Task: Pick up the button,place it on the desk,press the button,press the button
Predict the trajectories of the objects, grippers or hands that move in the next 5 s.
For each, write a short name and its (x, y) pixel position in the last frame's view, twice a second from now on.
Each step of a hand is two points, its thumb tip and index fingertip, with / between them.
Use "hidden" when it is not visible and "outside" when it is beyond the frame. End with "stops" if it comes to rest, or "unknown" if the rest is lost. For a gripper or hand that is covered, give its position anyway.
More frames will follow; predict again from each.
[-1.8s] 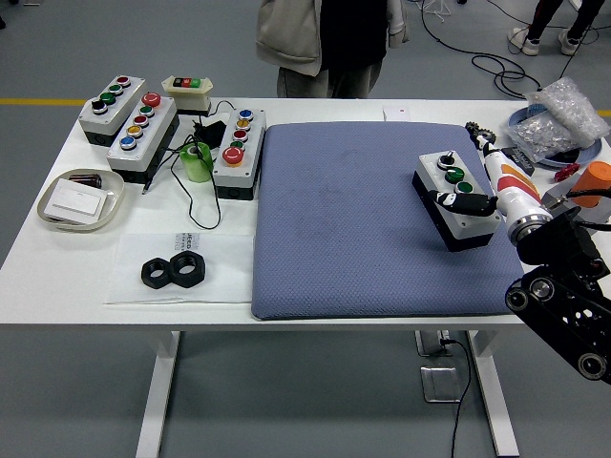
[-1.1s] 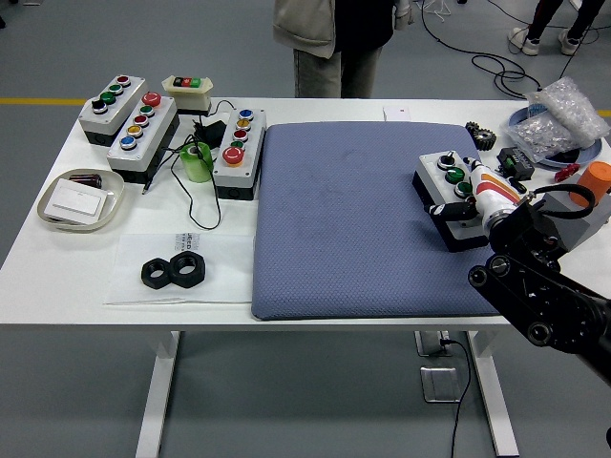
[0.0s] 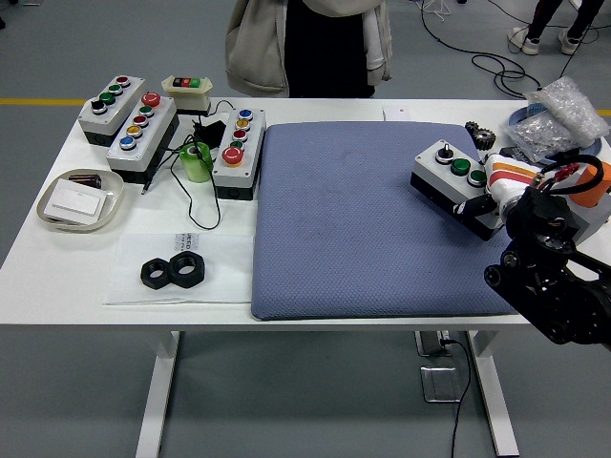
grey four-button control box: (464, 190) (401, 209) (389, 233) (386, 245) (390, 246) stops
five-fingered robot hand: (454, 211)/(482, 160) (407, 235)/(408, 175) (401, 256)/(387, 198) (400, 268)/(375, 204) (406, 268)/(373, 199) (410, 246)/(383, 173) (410, 212)/(396, 144) (416, 210)/(410, 147) (450, 233)/(442, 196) (440, 243)/(420, 213) (444, 252)/(424, 223)

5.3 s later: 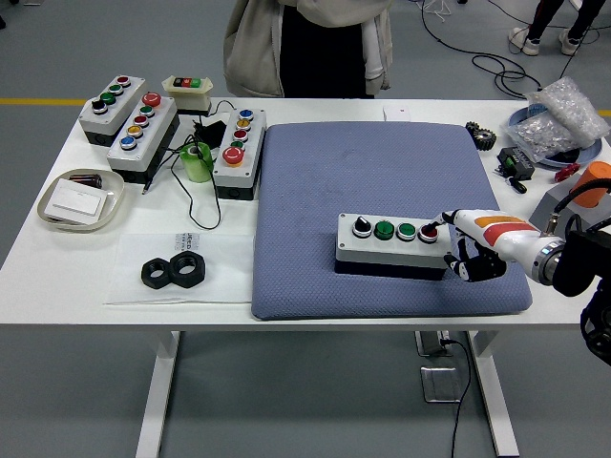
five-fingered robot hand: (446, 258)/(426, 229) (447, 264)/(429, 233) (433, 251)/(412, 222) (423, 254)/(402, 226) (425, 256)/(404, 227) (433, 226)/(417, 192) (466, 120)/(475, 59) (548, 85)/(578, 43) (567, 111)/(607, 75) (575, 112)/(609, 83) (575, 112)/(604, 87)

